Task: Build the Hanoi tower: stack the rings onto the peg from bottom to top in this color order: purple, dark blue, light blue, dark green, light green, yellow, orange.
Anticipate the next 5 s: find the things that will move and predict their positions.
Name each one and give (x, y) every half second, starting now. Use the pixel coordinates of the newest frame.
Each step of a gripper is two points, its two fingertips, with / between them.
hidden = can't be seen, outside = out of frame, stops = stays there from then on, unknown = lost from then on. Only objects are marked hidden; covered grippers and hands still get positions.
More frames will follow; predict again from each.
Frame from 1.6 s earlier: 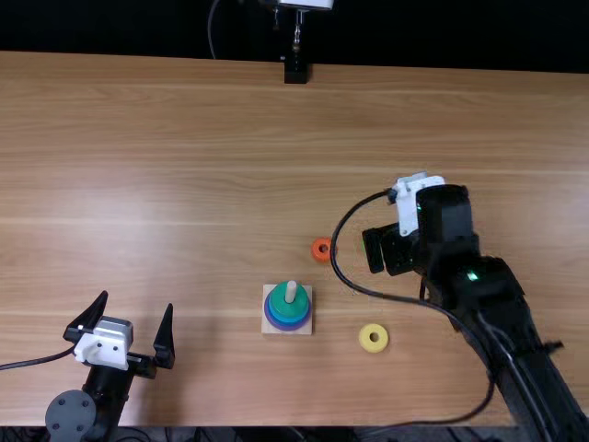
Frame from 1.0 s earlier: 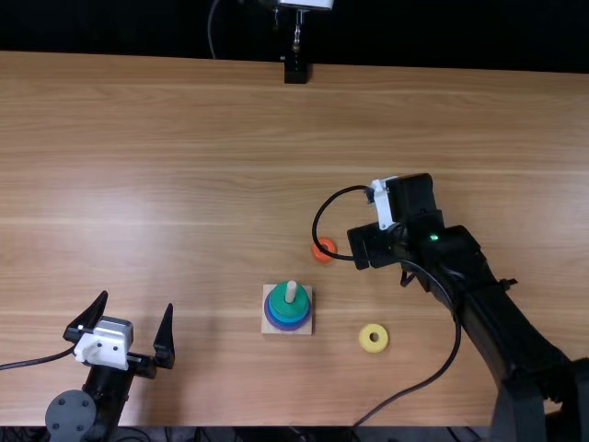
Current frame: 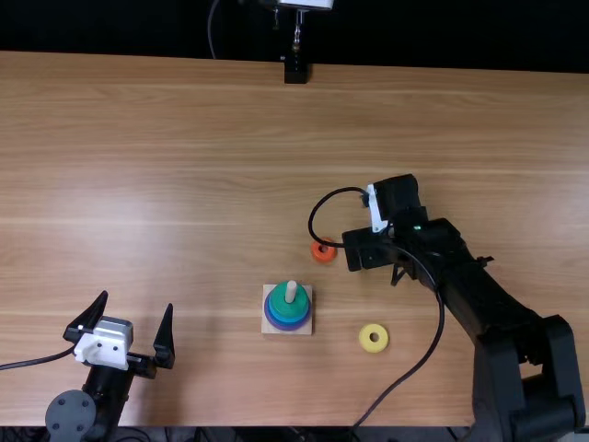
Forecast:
robot's right gripper: (348, 246)/(397, 235) (347, 244)/(396, 232) (355, 243)/(387, 235) (356, 247)/(384, 240) (371, 264)/(401, 256) (344, 264)/(376, 249) (319, 279)/(349, 259) (297, 288)/(327, 267) (285, 288)/(315, 267) (278, 282)/(308, 262) (269, 290)/(298, 268)

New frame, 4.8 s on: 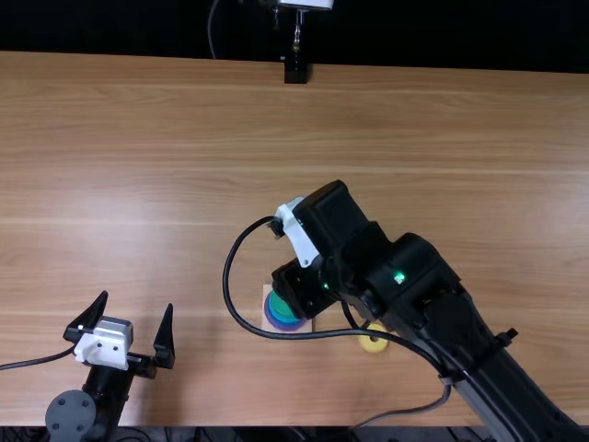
robot's right gripper: (273, 287)/(302, 266) (269, 289)/(298, 268) (269, 288)/(298, 267) (267, 288)/(296, 267) (268, 289)/(296, 268) (259, 292)/(302, 261) (258, 218)/(310, 192) (322, 250)/(377, 229) (349, 317)/(401, 296) (353, 331)/(404, 310) (353, 339)/(404, 319)

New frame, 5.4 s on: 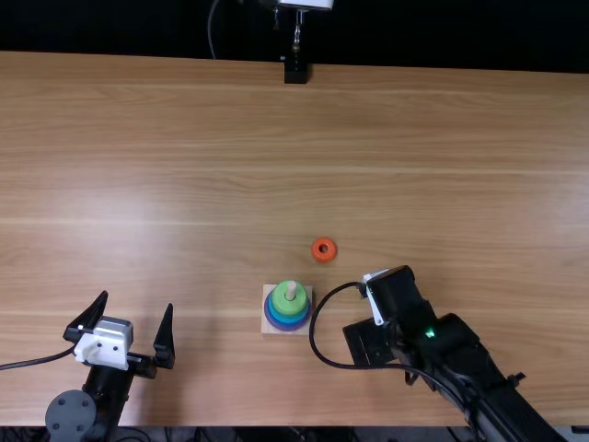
robot's right gripper: (352, 338)/(402, 318) (351, 341)/(401, 321) (352, 344)/(401, 323) (354, 344)/(391, 327) (360, 341)/(385, 330) (359, 319)/(386, 307) (339, 297)/(367, 278) (301, 284)/(327, 262) (288, 291)/(314, 268) (282, 288)/(308, 266) (275, 294)/(300, 270)

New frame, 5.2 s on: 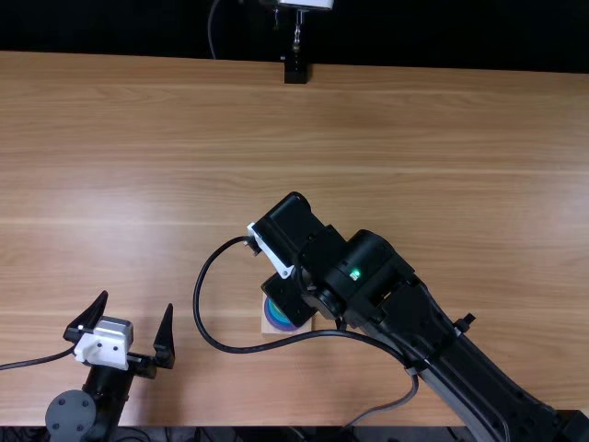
robot's right gripper: (276, 294)/(300, 271) (276, 294)/(300, 270) (275, 295)/(300, 271) (275, 296)/(301, 271) (251, 277)/(292, 240) (290, 215)/(341, 190) (303, 233)/(352, 212) (303, 245)/(351, 225) (304, 249)/(350, 229) (305, 254)/(351, 234) (315, 250)/(340, 239)

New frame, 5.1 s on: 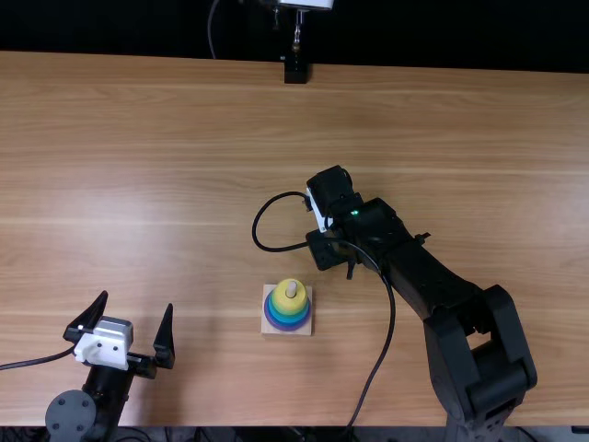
robot's right gripper: (317, 250)/(338, 240) (334, 277)/(356, 267) (323, 263)/(347, 249) (304, 268)/(328, 250) (285, 281)/(308, 260) (281, 285)/(304, 264) (285, 293)/(308, 272) (282, 295)/(304, 274) (277, 299)/(299, 277) stops

